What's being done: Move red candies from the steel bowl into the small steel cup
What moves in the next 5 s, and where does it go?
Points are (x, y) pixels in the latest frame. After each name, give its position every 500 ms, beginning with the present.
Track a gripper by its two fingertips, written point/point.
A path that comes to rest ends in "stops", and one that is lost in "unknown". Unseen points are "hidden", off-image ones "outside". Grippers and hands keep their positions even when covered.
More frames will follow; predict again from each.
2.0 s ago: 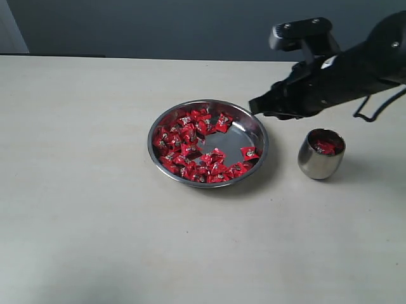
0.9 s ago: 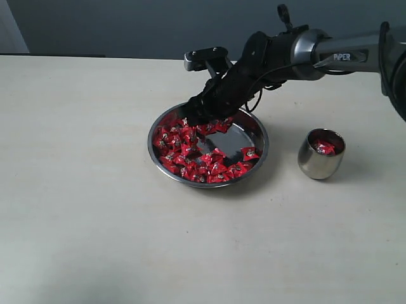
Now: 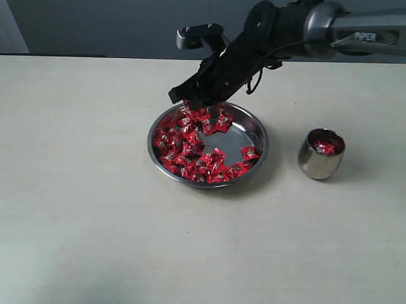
red wrapped candy: (188, 105) (279, 104) (315, 133) (323, 145) stops
red wrapped candy: (193, 138) (193, 138) (193, 138) (193, 138) (193, 138) (193, 138) (192, 143) (189, 139) (197, 123) (241, 123) (298, 131)
robot's right gripper: (188, 106)/(188, 106) (277, 96)/(277, 96) (328, 130)/(328, 130) (319, 133)/(335, 133) (270, 94)/(287, 91) (180, 127)/(200, 121) (179, 142)/(198, 136) (189, 140)/(189, 140) (194, 99)/(195, 99) (292, 101)/(292, 101) (338, 120)/(339, 120)

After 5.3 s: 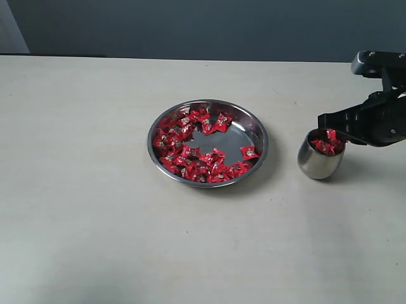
red wrapped candy: (332, 136) (331, 145) stops
red wrapped candy: (190, 152) (190, 152) (190, 152) (190, 152) (190, 152) (190, 152) (194, 122) (225, 103) (310, 115) (314, 129) (319, 139)
robot's right gripper: (340, 132)/(340, 132) (334, 138)/(343, 138) (333, 118)/(348, 120) (202, 103)/(217, 97) (185, 154)/(206, 146) (187, 151)/(205, 146) (194, 143)/(194, 142) (219, 90)/(220, 90) (323, 122)/(324, 122) (329, 142)/(329, 142) (322, 122)/(338, 122)

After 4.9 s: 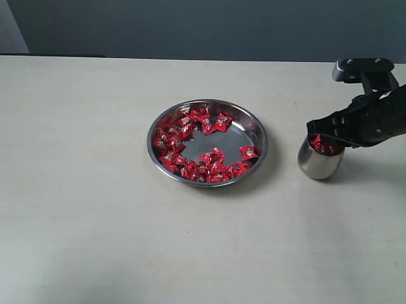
red wrapped candy: (208, 127) (208, 127) (208, 127) (208, 127) (206, 128) (202, 128) (207, 123) (222, 109) (307, 117) (325, 133) (326, 142)
robot's right gripper: (321, 137)/(337, 137) (287, 110)/(302, 109) (208, 105)/(231, 101) (196, 116)/(216, 112) (198, 123)/(218, 118) (203, 131)/(208, 130) (203, 118)/(203, 118) (230, 110)/(230, 110) (327, 128)/(327, 128) (333, 139)/(333, 139) (330, 141)/(341, 139)

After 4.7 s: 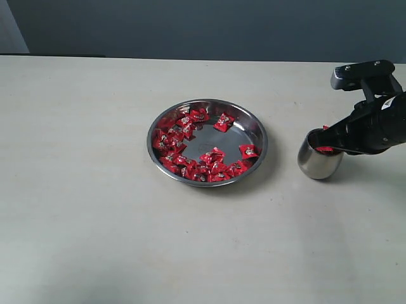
red wrapped candy: (213, 156) (213, 156) (213, 156) (213, 156) (211, 154) (207, 149) (203, 143) (204, 128) (258, 116) (330, 130) (326, 134)
robot's right gripper: (335, 143)/(335, 143) (328, 139)/(343, 136) (334, 100)/(350, 98) (265, 91)/(281, 86) (206, 147)/(227, 136) (200, 161)/(218, 151) (201, 152)/(210, 147) (197, 142)/(205, 138) (253, 98)/(264, 93) (329, 135)/(341, 132) (320, 137)/(332, 133)

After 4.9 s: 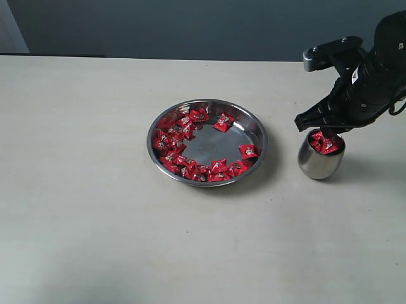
red wrapped candy: (327, 132) (322, 139) (323, 139) (323, 139) (321, 139) (318, 138) stops
robot's right gripper: (323, 133)/(335, 129) (316, 140)/(328, 137) (316, 139)/(328, 135) (316, 140)/(335, 134) (314, 138)/(334, 132) (314, 136)/(333, 130) (309, 108)/(328, 103) (216, 122)/(239, 110) (192, 120)/(214, 110) (175, 119)/(197, 113) (178, 129)/(192, 125)

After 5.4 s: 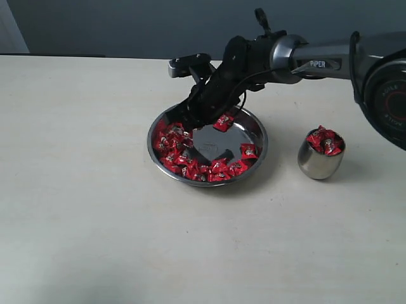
red wrapped candy: (331, 146) (331, 146) (331, 146) (333, 146) (337, 146) (339, 148) stops
red wrapped candy: (188, 133) (206, 97) (287, 121) (326, 134) (328, 138) (331, 141) stops
robot's right gripper: (184, 128)/(185, 128) (201, 91)/(202, 91) (307, 104)/(307, 104) (317, 125)/(318, 125) (325, 136)/(325, 136) (327, 141)/(330, 141) (320, 140)/(336, 138) (322, 131)/(338, 130) (349, 91)/(352, 91) (366, 68)/(367, 68) outside

